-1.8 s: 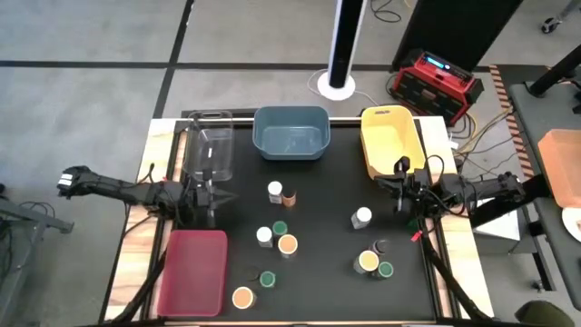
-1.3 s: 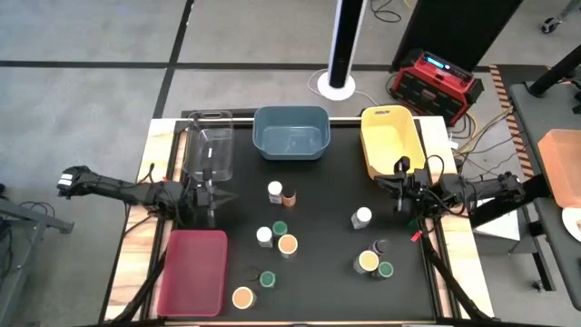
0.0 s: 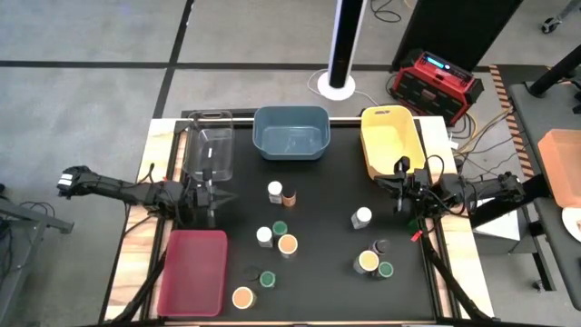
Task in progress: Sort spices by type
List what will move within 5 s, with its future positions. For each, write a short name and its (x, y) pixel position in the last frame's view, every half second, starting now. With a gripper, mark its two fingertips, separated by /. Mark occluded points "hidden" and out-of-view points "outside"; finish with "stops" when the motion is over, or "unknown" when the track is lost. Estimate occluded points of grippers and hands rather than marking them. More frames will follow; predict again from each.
left gripper: (239, 194)/(239, 197) (239, 194)/(239, 197) (239, 194)/(239, 197) (239, 194)/(239, 197) (232, 188)/(232, 191) (225, 182)/(225, 185) (229, 180)/(229, 183) (248, 185)/(248, 187) (263, 185)/(262, 188) (273, 180)/(271, 183) (276, 182)/(270, 191)
right gripper: (374, 177)/(373, 180) (374, 177)/(373, 180) (374, 177)/(373, 180) (374, 177)/(373, 180) (377, 171)/(376, 174) (380, 165)/(379, 168) (380, 162)/(379, 165) stops

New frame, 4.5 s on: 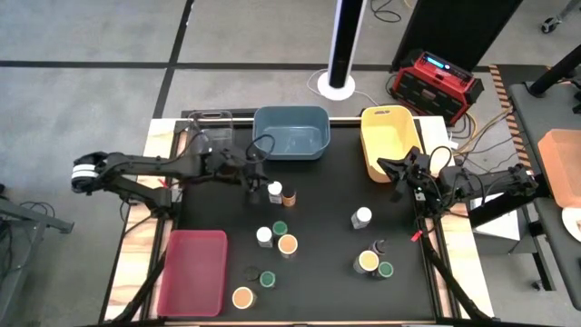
white-capped spice bottle: (275, 192) (275, 192) (275, 192) (275, 192) (275, 192) (273, 191) (277, 176) (275, 144) (280, 131) stops
left gripper: (273, 180)/(271, 183) (276, 182)/(270, 191) (279, 184)/(270, 197) (282, 186)/(271, 199) (281, 189)/(271, 199) (280, 188)/(271, 197) (282, 173)/(273, 183) (280, 139)/(273, 149) (285, 126)/(277, 136) stops

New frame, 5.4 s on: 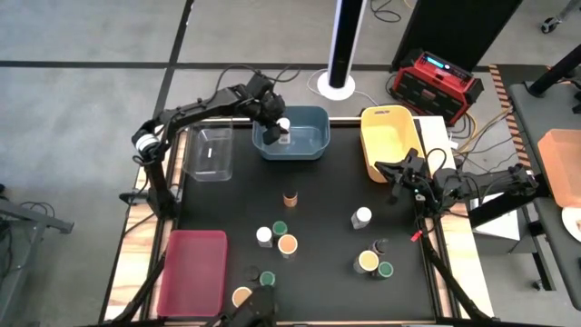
white-capped spice bottle: (283, 131) (281, 135) (278, 134) (275, 136) (274, 139) (276, 143) stops
left gripper: (289, 125)/(279, 135) (286, 130)/(277, 140) (283, 128)/(274, 139) (281, 131)/(272, 142) (280, 133)/(271, 144) (281, 137)/(272, 148) (284, 137)/(275, 148) stops

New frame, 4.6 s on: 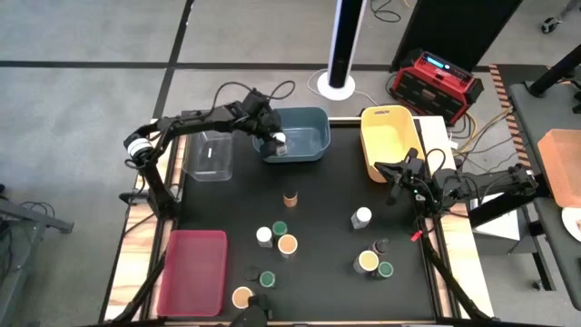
left gripper: (288, 135)/(275, 150) (288, 134)/(274, 147) (281, 139)/(272, 147) (276, 140)/(270, 145) (273, 140)/(269, 144) (273, 142)/(271, 145) (275, 142)/(273, 144) (276, 139)/(273, 142) (278, 140)/(275, 142) (281, 149)/(280, 151) (273, 173)/(273, 176)

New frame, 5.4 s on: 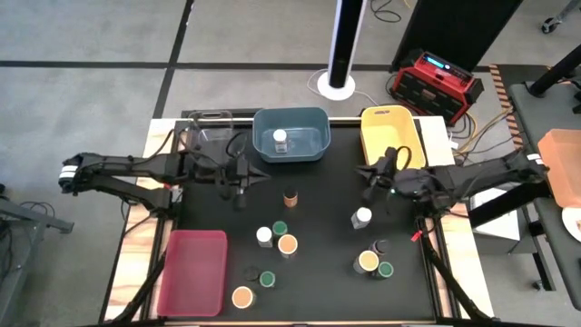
yellow-lidded spice jar: (366, 262) (366, 262) (366, 262) (366, 262) hidden hidden hidden hidden hidden hidden (340, 224)
left gripper: (271, 176)/(271, 179) (261, 181)/(261, 183) (259, 183)/(259, 186) stops
right gripper: (357, 167)/(356, 170) (358, 182)/(354, 191) (359, 206)/(353, 218) (361, 233)/(352, 247) (365, 243)/(353, 258) (370, 250)/(354, 264) (370, 254)/(355, 267) (370, 255)/(356, 268) (370, 255)/(358, 269) (365, 247)/(354, 262) (349, 216)/(343, 235)

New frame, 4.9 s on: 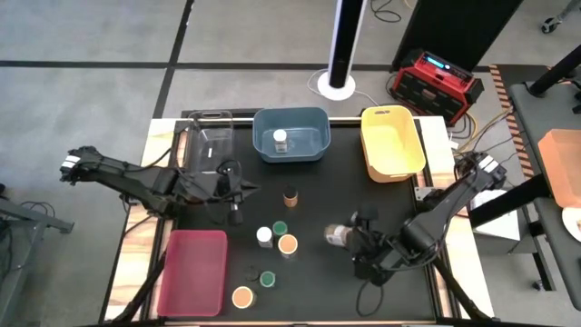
yellow-lidded spice jar: (341, 236) (340, 184) (346, 143) hidden (386, 125) (381, 124) (378, 128) (377, 130) stops
right gripper: (350, 228)/(344, 247) (348, 176)/(345, 195) (360, 122)/(364, 139) (377, 109)/(388, 123) (381, 114)/(395, 125) (374, 114)/(390, 124) (372, 118)/(387, 128) (370, 120)/(386, 130) (369, 118)/(388, 130) (374, 114)/(392, 127) (378, 109)/(397, 123)

